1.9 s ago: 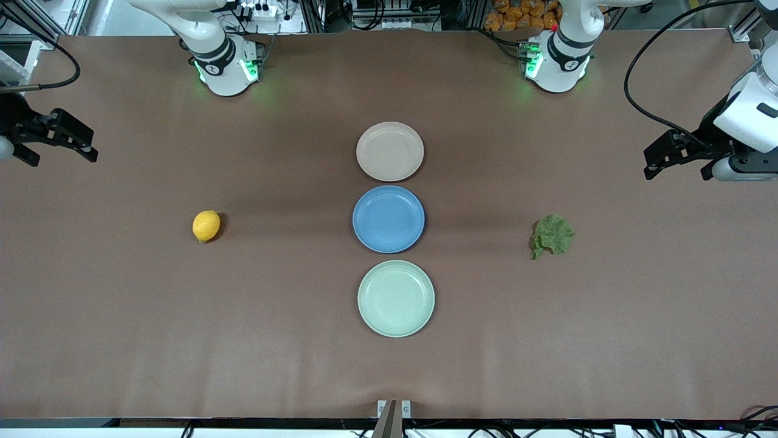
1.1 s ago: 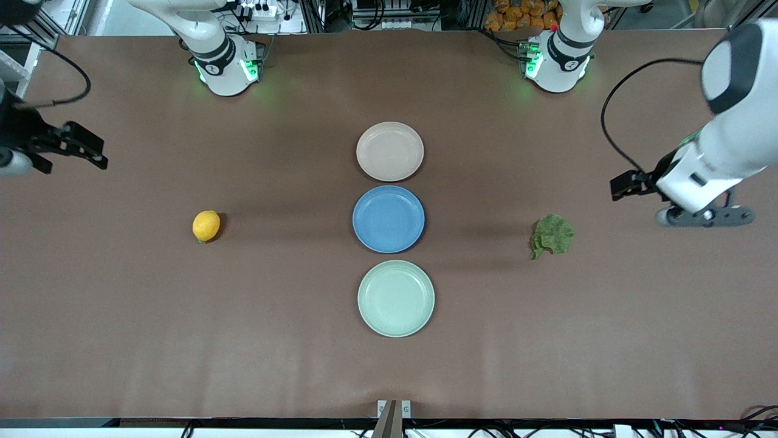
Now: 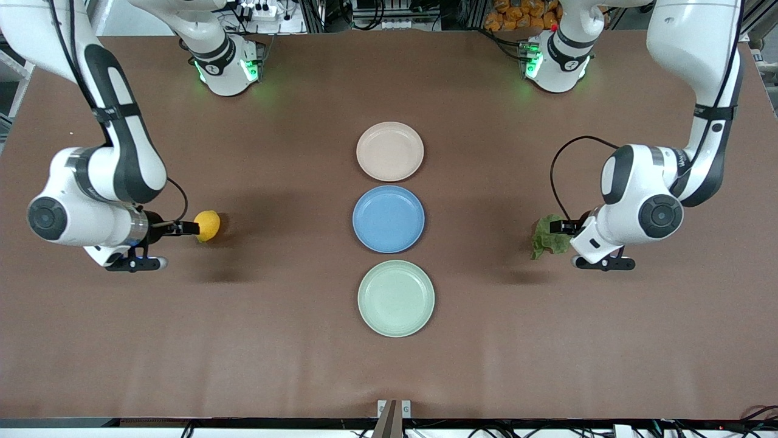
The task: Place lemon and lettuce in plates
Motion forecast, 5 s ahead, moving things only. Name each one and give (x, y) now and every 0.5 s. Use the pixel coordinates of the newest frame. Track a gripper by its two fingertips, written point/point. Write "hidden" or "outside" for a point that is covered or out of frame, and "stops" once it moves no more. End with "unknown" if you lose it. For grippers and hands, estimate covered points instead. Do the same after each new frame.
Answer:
yellow lemon: (207, 225) (207, 225) (215, 220) (225, 215) (246, 205) (298, 184) (351, 162) (388, 147) stops
green lettuce leaf: (552, 236) (552, 236) (552, 236) (552, 235) (552, 237) (552, 244) (553, 251) (555, 260) (559, 271) (556, 276) (546, 277)
robot's left gripper: (557, 230)/(591, 231) (546, 239)/(579, 239) (537, 240)/(569, 240) (525, 239)/(556, 239) (527, 240)/(551, 240) (542, 242)/(543, 242) (541, 248)/(542, 248) (548, 260)/(550, 260) (552, 269)/(553, 269) (555, 275)/(557, 275) (544, 275)/(546, 275)
robot's right gripper: (163, 231)/(195, 230) (184, 227)/(213, 227) (194, 225)/(219, 226) (191, 224)/(212, 223) (243, 202)/(265, 199) (325, 155)/(349, 153) (358, 137)/(380, 134) (372, 140)/(393, 137) (375, 146)/(396, 142) (377, 145)/(398, 142) (375, 151)/(405, 148)

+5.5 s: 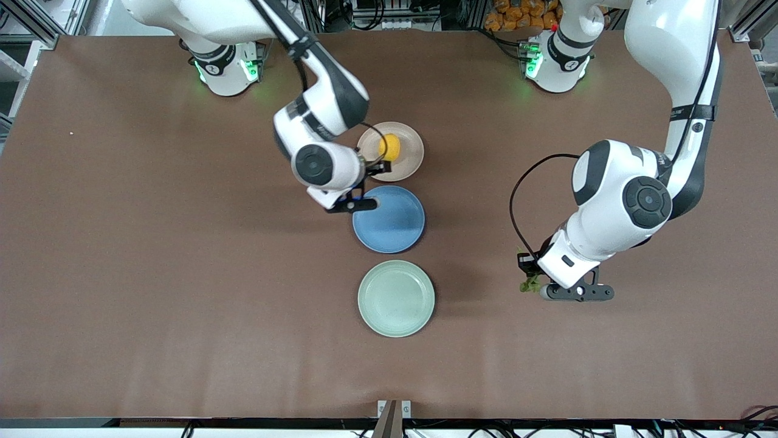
green lettuce leaf: (536, 277) (523, 278) (491, 283) (455, 287) (421, 292) (409, 295) (402, 292) (394, 300) (386, 306) stops
robot's left gripper: (529, 274)/(530, 275) (517, 275)/(519, 275) (478, 280)/(480, 280) (448, 290)/(450, 290) (416, 295)/(418, 295) (404, 298)/(405, 298) (398, 294)/(400, 294) (388, 293)/(404, 291) (384, 302)/(416, 298) (445, 308)/(484, 300) (545, 279)/(590, 274)
robot's right gripper: (350, 171)/(382, 168) (264, 203)/(301, 199) (178, 219)/(221, 216) (123, 199)/(171, 195) (99, 181)/(148, 177) (71, 173)/(124, 167) (58, 178)/(112, 172) stops

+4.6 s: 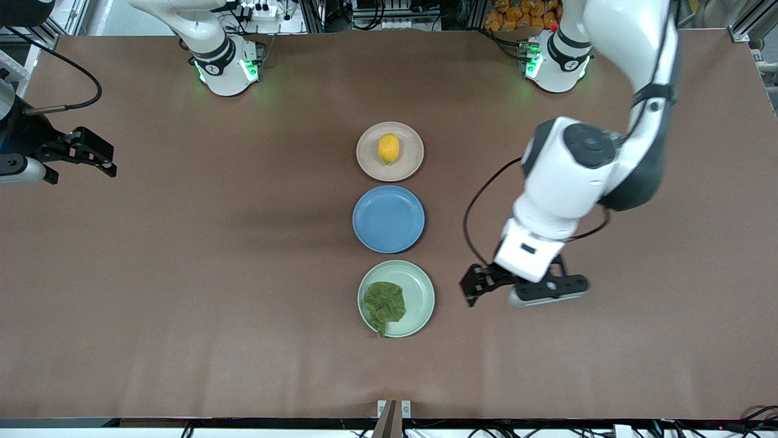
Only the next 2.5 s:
robot's left gripper: (472, 304)/(513, 297) (562, 266)/(609, 262) (615, 221)/(664, 215) (640, 188)/(690, 183) (652, 180)/(702, 174) (652, 175)/(702, 169)

